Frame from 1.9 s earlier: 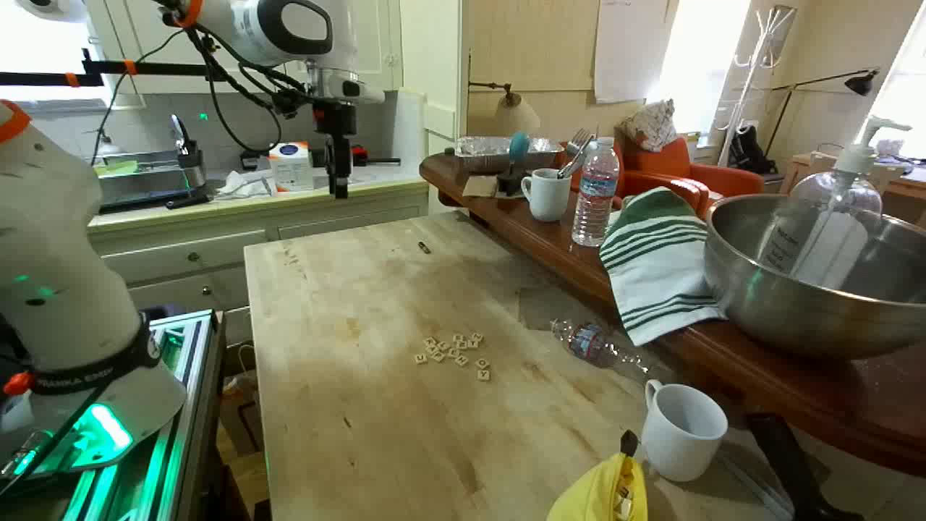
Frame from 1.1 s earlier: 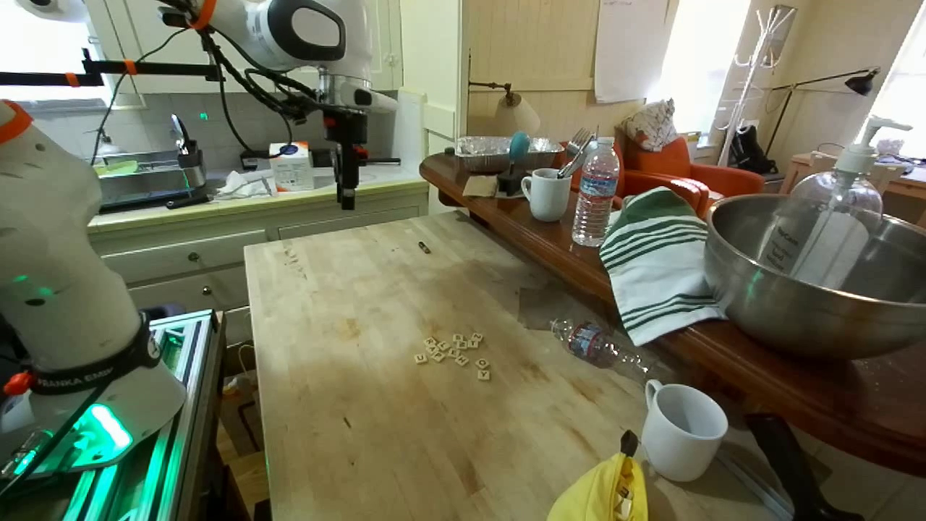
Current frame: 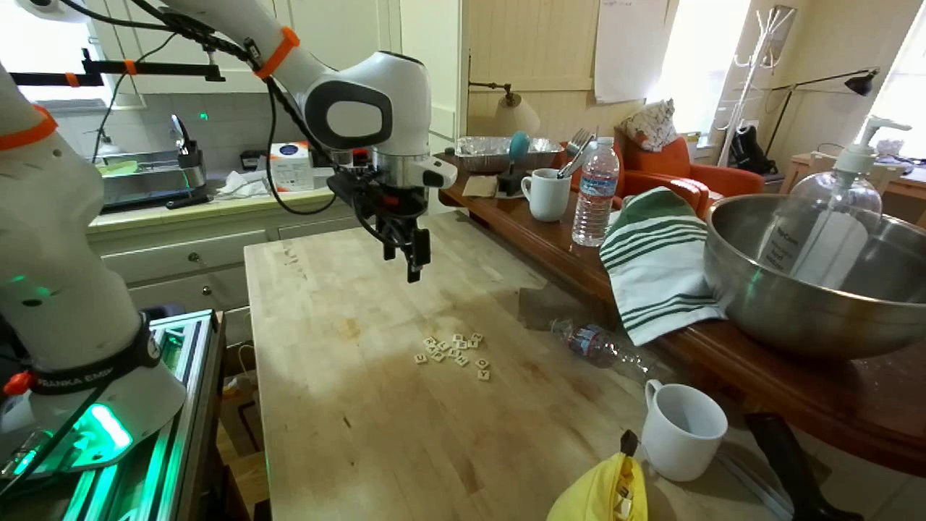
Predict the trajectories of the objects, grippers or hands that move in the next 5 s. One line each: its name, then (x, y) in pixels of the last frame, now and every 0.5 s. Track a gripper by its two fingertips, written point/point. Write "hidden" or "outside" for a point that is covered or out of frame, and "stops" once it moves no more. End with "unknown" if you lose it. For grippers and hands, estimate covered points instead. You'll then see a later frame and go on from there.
cream letter tile: (444, 346) (444, 346) (444, 346) (444, 346) (444, 346) (444, 346) (446, 346) (446, 341) (443, 333) (439, 324) (434, 317)
gripper: (414, 281)/(391, 260) (416, 280)/(394, 259) (430, 302)/(417, 288) (437, 319)/(436, 318) (441, 332)/(441, 332) (444, 341)/(444, 340) (450, 344)/(450, 344) (448, 338)/(448, 338) (445, 330)/(444, 330) (440, 322)/(440, 321) (435, 312)/(434, 312)

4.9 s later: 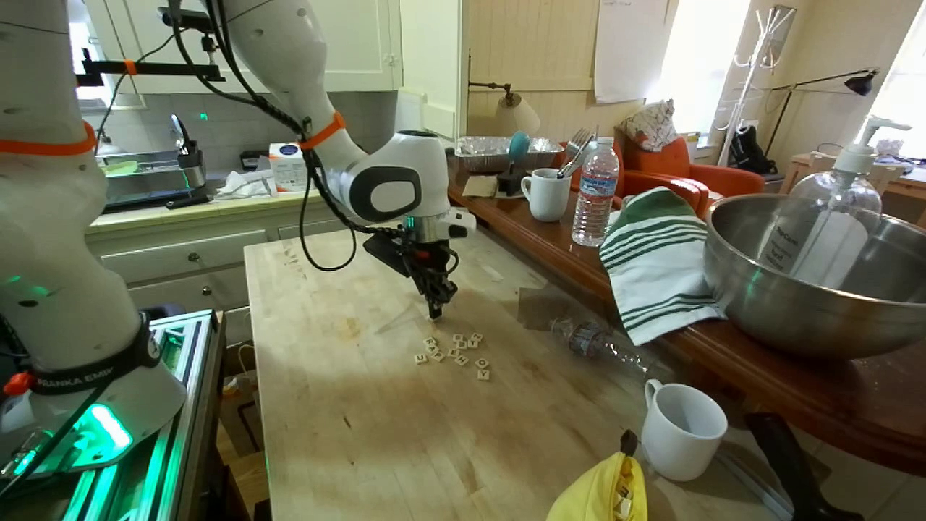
cream letter tile: (451, 353) (451, 353) (451, 353) (451, 353) (451, 353) (451, 353) (451, 353) (448, 350) (443, 344) (437, 339) (435, 333)
gripper: (436, 315)/(436, 315) (432, 308)/(432, 308) (433, 309)/(433, 309) (438, 307)/(438, 307) (447, 324)/(447, 324) (450, 343)/(450, 343) (450, 354)/(450, 353) (452, 353)/(452, 352) (447, 346)/(447, 345) (438, 338)/(438, 338) (435, 330)/(435, 330)

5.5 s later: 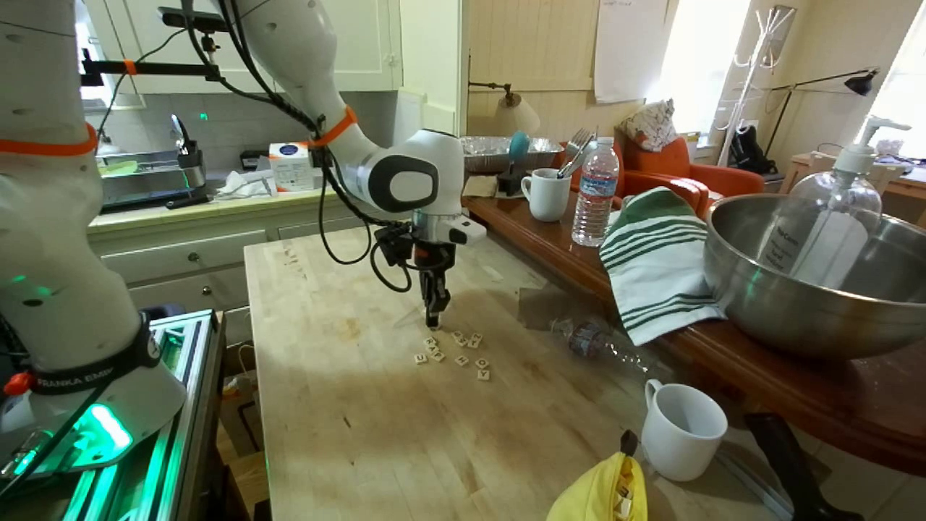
gripper: (433, 325)/(433, 325) (430, 318)/(430, 318) (430, 315)/(430, 314) (429, 313)/(429, 313) (429, 313)/(429, 313) (429, 312)/(429, 312) (429, 312)/(429, 312) (430, 310)/(430, 310) (436, 304)/(436, 304) (438, 312)/(437, 311) (433, 324)/(433, 324)

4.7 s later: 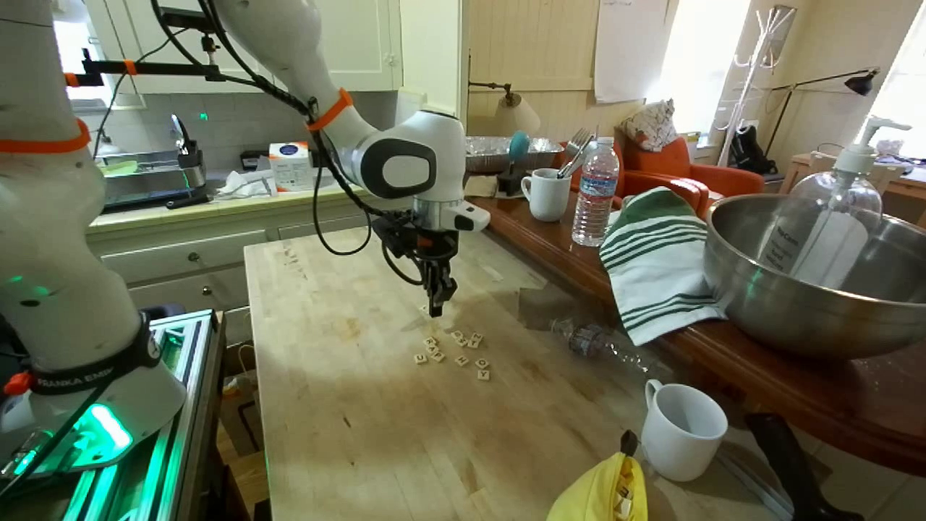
gripper: (436, 315)/(436, 315) (431, 329)/(431, 329) (430, 337)/(430, 337) (428, 343)/(427, 343) (427, 344)/(426, 344) (433, 342)/(433, 342) (437, 347)/(436, 347) (434, 350)/(434, 350) (439, 347)/(439, 347) (446, 342)/(446, 342) (445, 334)/(445, 334)

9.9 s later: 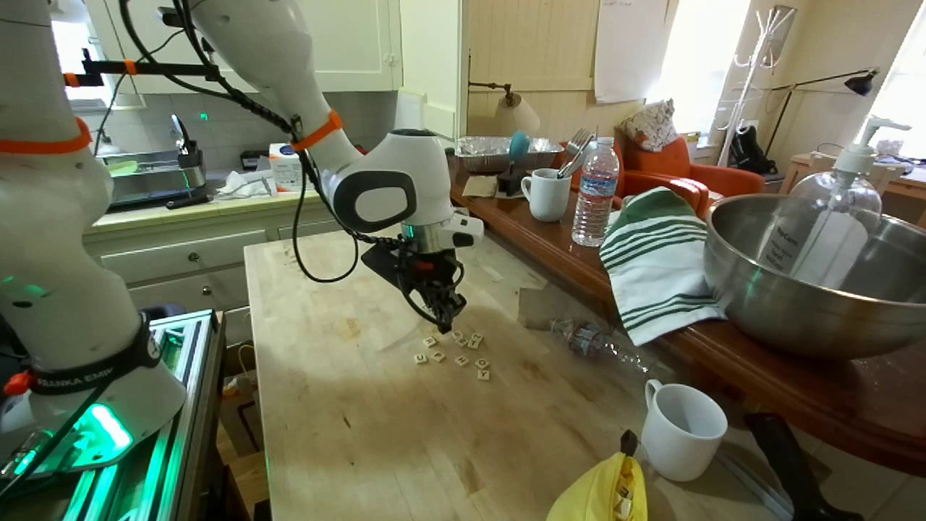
cream letter tile: (438, 357) (438, 357) (438, 357) (438, 357) (440, 350) (442, 343) (443, 336) (443, 330) stops
gripper: (446, 330)/(446, 330) (444, 348)/(443, 348) (440, 355)/(440, 355) (439, 358)/(438, 358) (443, 352)/(442, 351) (444, 341)/(444, 341) (445, 334)/(445, 334) (445, 328)/(444, 328) (443, 324)/(443, 324) stops

